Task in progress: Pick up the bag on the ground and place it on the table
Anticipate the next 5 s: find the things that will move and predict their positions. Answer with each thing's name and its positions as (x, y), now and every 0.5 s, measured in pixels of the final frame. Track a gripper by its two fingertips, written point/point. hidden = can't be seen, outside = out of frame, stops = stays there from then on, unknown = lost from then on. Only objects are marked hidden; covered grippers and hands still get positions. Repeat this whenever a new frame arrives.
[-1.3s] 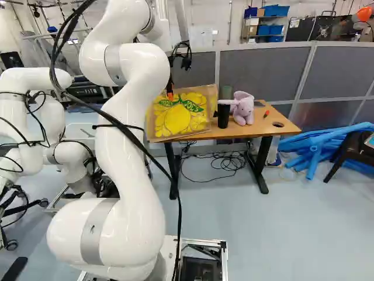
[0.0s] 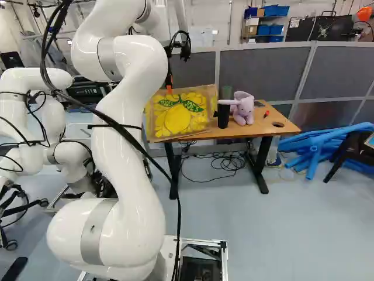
black gripper with orange fingertips: (169, 93)/(168, 84) (169, 93)/(168, 84) (169, 93)/(168, 84) (169, 93)/(168, 84) (169, 93)/(168, 84) (169, 93)/(168, 84) (169, 93)/(168, 84) (170, 93)/(168, 84) (172, 95)/(169, 84) (174, 97)/(169, 85) (178, 100)/(169, 87)

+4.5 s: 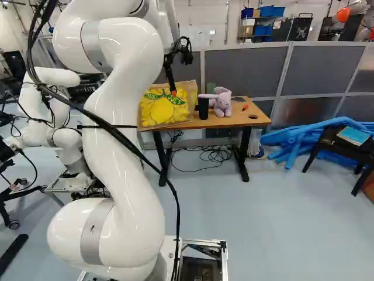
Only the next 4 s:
black gripper with orange fingertips: (174, 97)/(169, 85) (178, 100)/(169, 87) (182, 104)/(168, 90) (185, 110)/(165, 97) (187, 117)/(163, 104) (189, 123)/(162, 112) (191, 129)/(160, 121) (190, 133)/(158, 127) (190, 136)/(157, 132)

